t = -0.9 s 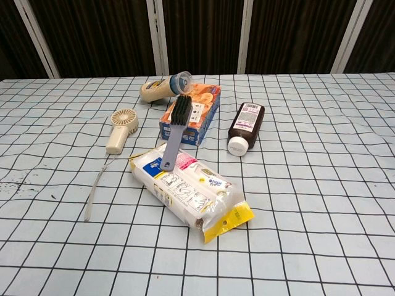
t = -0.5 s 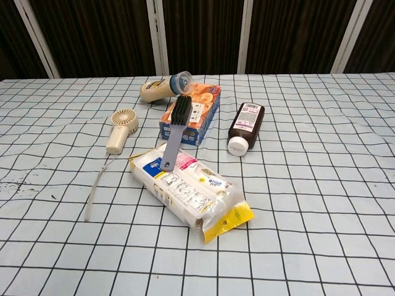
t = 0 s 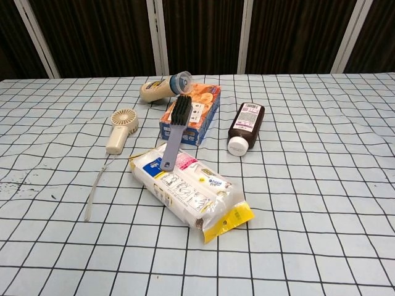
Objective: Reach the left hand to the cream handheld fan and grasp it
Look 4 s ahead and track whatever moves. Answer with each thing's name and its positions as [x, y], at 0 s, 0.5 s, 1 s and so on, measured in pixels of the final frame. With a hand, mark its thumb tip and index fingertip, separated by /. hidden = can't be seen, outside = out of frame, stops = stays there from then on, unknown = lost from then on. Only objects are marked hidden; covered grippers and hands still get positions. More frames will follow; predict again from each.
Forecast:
left robot hand: outside [38, 133]/[63, 97] [77, 142]/[98, 111] [92, 149]/[111, 119] [99, 151]/[117, 122] [100, 154]/[119, 125] [98, 155]/[117, 126] [102, 157]/[120, 127] [99, 153]/[117, 125]

